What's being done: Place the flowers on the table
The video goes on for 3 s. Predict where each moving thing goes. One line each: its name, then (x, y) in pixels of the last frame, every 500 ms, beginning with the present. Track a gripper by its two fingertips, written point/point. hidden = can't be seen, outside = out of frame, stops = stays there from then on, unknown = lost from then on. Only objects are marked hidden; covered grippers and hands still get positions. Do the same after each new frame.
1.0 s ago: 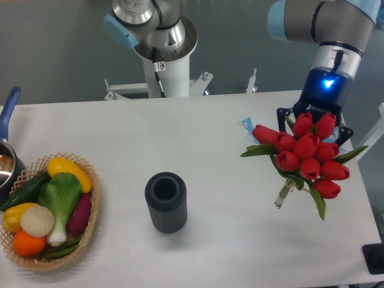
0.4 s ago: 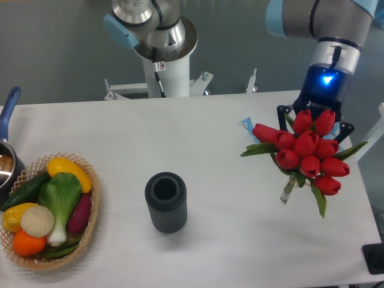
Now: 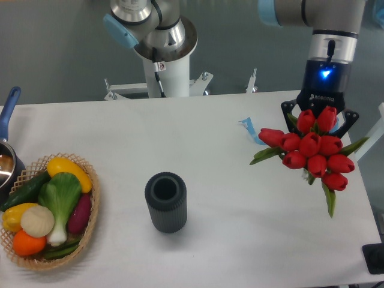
red tulip bouquet: (311, 151) (292, 167) (266, 185) (257, 211) (258, 217) (258, 222) (258, 223)
gripper: (320, 158)/(302, 154) (314, 158)/(298, 155) (283, 177)/(271, 171) (275, 204)/(264, 196) (280, 214)/(261, 199) (306, 199)/(274, 182) (357, 138)/(320, 122)

